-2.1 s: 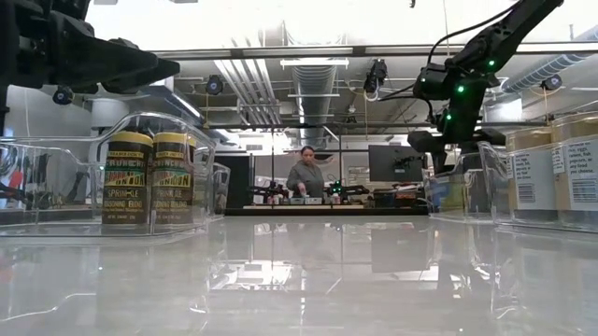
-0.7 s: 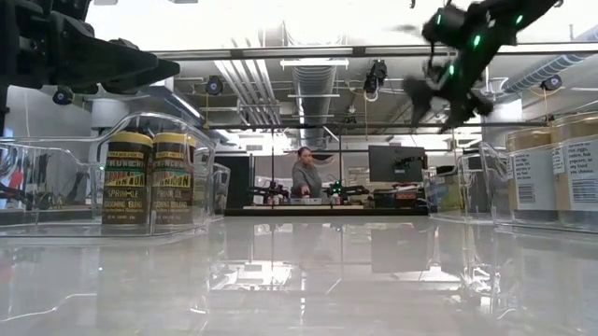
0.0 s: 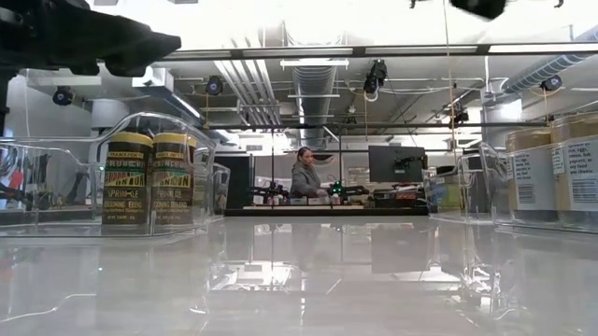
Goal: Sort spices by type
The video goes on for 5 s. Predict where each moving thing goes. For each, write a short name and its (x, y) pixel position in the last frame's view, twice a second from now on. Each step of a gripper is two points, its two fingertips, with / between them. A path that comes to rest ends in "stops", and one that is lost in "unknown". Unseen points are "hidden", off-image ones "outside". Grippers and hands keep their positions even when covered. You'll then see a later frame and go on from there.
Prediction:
spice jar with yellow-green label and black cap: hidden hidden hidden hidden hidden hidden hidden hidden hidden (375, 146) (378, 172)
robot's left gripper: (176, 40)/(149, 31) (177, 39)/(149, 31) (177, 36)/(150, 28) (177, 38)/(149, 30) (177, 38)/(149, 31) (177, 38)/(149, 31) (177, 38)/(149, 32) (171, 30)/(138, 21) (171, 30)/(137, 21) (175, 40)/(146, 34) (176, 42)/(148, 35)
robot's right gripper: outside/(410, 0) outside outside outside outside outside outside outside (475, 66)/(472, 83) (402, 130)/(385, 122) (396, 149)/(372, 148)

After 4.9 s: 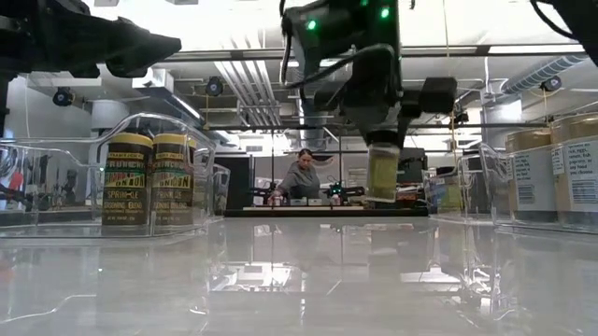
spice jar with yellow-green label and black cap: (382, 168) (362, 187) (356, 189) (356, 189) (356, 189) (354, 189) (357, 189) (360, 182) (363, 174) (443, 122) (458, 155)
robot's left gripper: (176, 41)/(147, 34) (179, 47)/(154, 37) (180, 52)/(155, 44) (182, 56)/(158, 50) (182, 54)/(158, 48) (182, 54)/(158, 48) (182, 55)/(158, 49) (182, 56)/(158, 50) (182, 56)/(158, 50) (182, 59)/(158, 51) (183, 62)/(158, 53)
robot's right gripper: (401, 145)/(377, 143) (376, 163)/(352, 163) (377, 166)/(345, 164) (380, 127)/(357, 120) (352, 138)/(352, 145) (348, 158)/(347, 160) (351, 148)/(353, 149) (353, 169)/(359, 170) (357, 153)/(358, 154) (441, 105)/(433, 101) (458, 137)/(454, 132)

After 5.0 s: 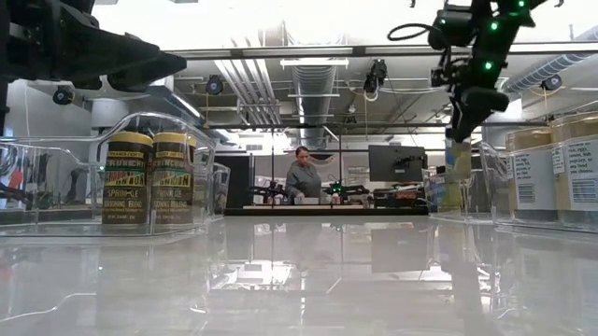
spice jar with yellow-green label and black cap: (458, 155) (458, 179) (462, 188) stops
robot's left gripper: (183, 62)/(158, 53) (184, 61)/(160, 52) (188, 63)/(167, 54) (192, 67)/(174, 58) (192, 66)/(174, 58) (193, 66)/(175, 58) (194, 66)/(176, 59) (194, 67)/(176, 59) (195, 66)/(177, 59) (195, 70)/(176, 65) (192, 87)/(172, 85)
robot's right gripper: (458, 137)/(454, 132) (460, 156)/(457, 154) (462, 170)/(458, 168) (461, 171)/(457, 170) (462, 164)/(457, 162) (486, 141)/(485, 144) (478, 162)/(478, 163) (481, 163)/(482, 164) (467, 157)/(480, 164) (462, 160)/(478, 166) (456, 170)/(474, 176)

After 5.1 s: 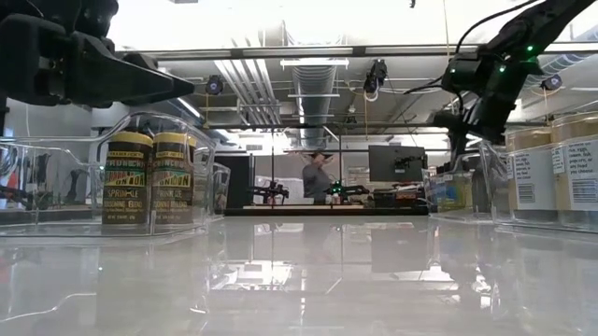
robot's left gripper: (192, 88)/(171, 86) (192, 89)/(171, 87) (187, 72)/(159, 65) (181, 13)/outside (174, 15)/outside (177, 17)/outside (162, 26)/(139, 1) (146, 49)/(118, 29) (150, 79)/(127, 62) (151, 97)/(129, 82) (152, 92)/(130, 76)
robot's right gripper: (454, 170)/(472, 176) (455, 174)/(473, 178) (456, 160)/(474, 165) (404, 84)/(409, 95) (414, 55)/(414, 56) (457, 66)/(457, 66) (475, 57)/(475, 57) (463, 107)/(463, 107) (476, 92)/(476, 92) stops

